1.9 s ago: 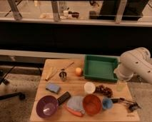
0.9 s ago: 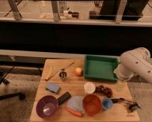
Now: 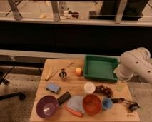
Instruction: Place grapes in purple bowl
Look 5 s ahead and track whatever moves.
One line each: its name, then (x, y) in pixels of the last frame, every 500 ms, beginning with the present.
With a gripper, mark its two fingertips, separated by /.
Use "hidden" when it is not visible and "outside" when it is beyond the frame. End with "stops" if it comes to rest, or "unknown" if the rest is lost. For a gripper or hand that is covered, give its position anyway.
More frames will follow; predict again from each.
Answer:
robot's right gripper: (119, 89)/(114, 72) (119, 89)/(114, 72) (119, 89)/(115, 72) (119, 88)/(115, 71) (118, 87)/(115, 71) (116, 87)/(113, 71) (115, 88)/(112, 73) (114, 89)/(111, 74) (113, 91)/(110, 75) (113, 92)/(109, 77) (112, 93)/(108, 78)

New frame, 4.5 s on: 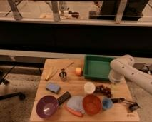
robot's right gripper: (113, 92)/(109, 77) (112, 93)/(108, 78) (111, 93)/(108, 78) (111, 93)/(108, 78) (112, 93)/(108, 78) (112, 93)/(109, 78) (112, 94)/(109, 78) (112, 94)/(108, 79) (112, 95)/(108, 80) (112, 95)/(108, 80) (113, 96)/(108, 81)

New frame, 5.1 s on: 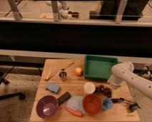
robot's right gripper: (113, 96)/(108, 81) (113, 96)/(108, 81) (113, 96)/(107, 81) (111, 96)/(105, 82) (111, 96)/(105, 82) (111, 96)/(104, 82) (110, 96)/(104, 82) (110, 95)/(104, 83) (108, 91)/(106, 87) (108, 89)/(107, 88) (108, 89)/(108, 88)

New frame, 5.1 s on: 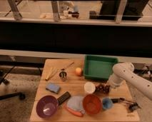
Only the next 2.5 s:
bunch of dark red grapes: (103, 89) (104, 88) (105, 87) (106, 85) (106, 83) (107, 80)
robot's right gripper: (108, 89)/(108, 88) (109, 89)/(109, 88) (110, 88)/(110, 87) (111, 87)/(110, 86) (110, 84)/(110, 83) (111, 80)/(111, 79)

